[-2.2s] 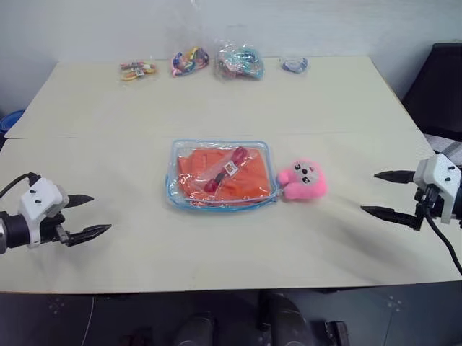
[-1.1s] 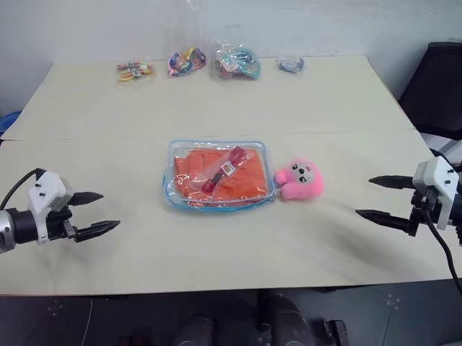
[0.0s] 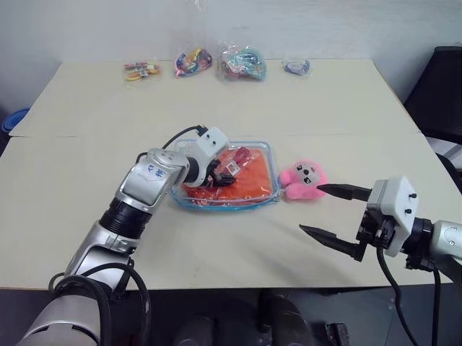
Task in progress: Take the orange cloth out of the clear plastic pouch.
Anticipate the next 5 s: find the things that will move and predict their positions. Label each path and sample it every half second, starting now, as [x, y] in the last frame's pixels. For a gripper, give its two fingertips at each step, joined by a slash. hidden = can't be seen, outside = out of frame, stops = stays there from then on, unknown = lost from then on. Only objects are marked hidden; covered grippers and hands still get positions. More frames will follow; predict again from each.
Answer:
red cable in clear packet: [226, 170] [162, 162] [65, 161] [47, 195] [44, 197] [41, 199] stops
clear pouch with blue trim: [224, 175] [222, 175] [220, 176] [222, 176] [219, 176] [217, 177] [215, 177] stops
orange cloth: [226, 176] [224, 176] [222, 177] [223, 177] [222, 177] [219, 177] stops
pink plush toy: [304, 180] [302, 180] [300, 180] [302, 181] [300, 181] [297, 180] [295, 180] [266, 209] [248, 231] [250, 233] [253, 235]
left gripper: [228, 167]/[237, 180] [162, 166]/[167, 170] [64, 166]/[70, 169] [56, 184]/[68, 191] [138, 149]/[154, 180] [184, 161]/[191, 198] [215, 170]/[216, 210] [217, 173]/[218, 213] [225, 184]/[226, 221] [236, 200]/[237, 233] [243, 214]/[245, 241]
right gripper: [316, 187]/[299, 226] [306, 185]/[292, 225] [289, 181]/[280, 223] [286, 179]/[278, 220] [299, 182]/[288, 220] [303, 178]/[291, 199] [305, 176]/[296, 183] [278, 205]/[275, 211] [267, 216]/[267, 232] [280, 204]/[279, 233] [290, 193]/[289, 233]

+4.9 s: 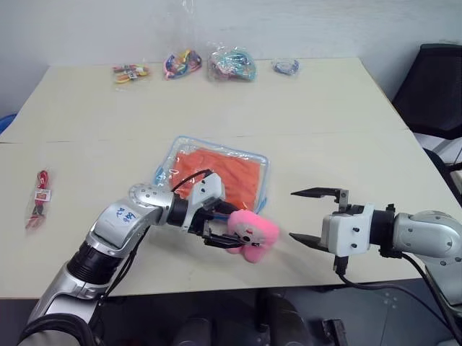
clear pouch with blue trim: [213, 180] [214, 179] [210, 178] [210, 177] [215, 178] [225, 182] [233, 186] [240, 190] [246, 189] stops
orange cloth: [217, 180] [217, 179] [213, 179] [214, 178] [219, 178] [228, 182] [235, 186] [242, 190] [247, 190] stops
pink plush toy: [253, 235] [247, 236] [236, 238] [233, 236] [226, 230] [200, 221] [179, 214] [157, 207] [163, 198] [160, 204] [161, 203]
left gripper: [244, 213]/[245, 243] [234, 222]/[236, 239] [222, 230]/[225, 240] [219, 229]/[222, 238] [213, 224]/[217, 233] [186, 215]/[190, 227] [165, 208]/[170, 224] [144, 200]/[149, 221] [143, 146]/[153, 179] [204, 179]/[194, 212] [209, 188]/[201, 209]
right gripper: [290, 194]/[289, 234] [277, 189]/[275, 227] [252, 189]/[252, 217] [248, 197]/[251, 210] [258, 202]/[260, 205] [271, 202]/[273, 211] [281, 203]/[283, 220] [290, 205]/[292, 229] [305, 191]/[297, 234] [303, 199]/[292, 241] [302, 206]/[290, 248]

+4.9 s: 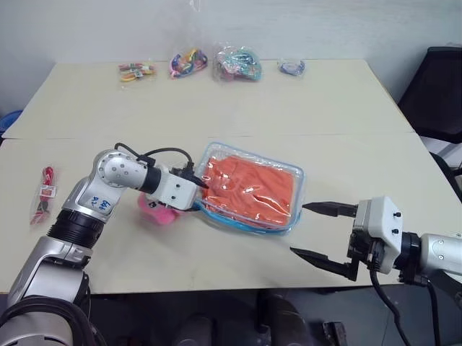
red cable in clear packet: [44, 195] [44, 195] [44, 196] [43, 196] [43, 196] [43, 196] [43, 196] [43, 196] [43, 196] [42, 197] [34, 206]
clear pouch with blue trim: [248, 189] [251, 190] [260, 191] [269, 190] [269, 190] [269, 188] [267, 183] [270, 182] [270, 177] [266, 179] [256, 177]
orange cloth: [248, 190] [251, 191] [260, 192] [269, 190] [269, 190] [269, 187] [269, 182] [273, 191] [292, 221] [404, 150] [380, 178]
pink plush toy: [161, 203] [167, 205] [184, 211] [196, 217] [197, 217] [199, 217] [201, 218] [205, 212] [208, 207] [196, 217] [194, 217]
left gripper: [209, 187]/[201, 209] [214, 193]/[210, 206] [231, 199]/[229, 203] [246, 200]/[245, 204] [247, 198]/[246, 202] [248, 196]/[248, 200] [248, 196]/[248, 200] [253, 187]/[253, 191] [250, 187]/[250, 191] [233, 185]/[233, 215] [235, 175]/[232, 210]
right gripper: [302, 206]/[289, 248] [302, 206]/[290, 247] [297, 204]/[285, 237] [290, 201]/[279, 218] [295, 197]/[276, 223] [292, 190]/[270, 213] [289, 183]/[270, 202] [284, 203]/[275, 207] [308, 216]/[304, 225] [443, 125]/[444, 138] [407, 167]/[404, 175]

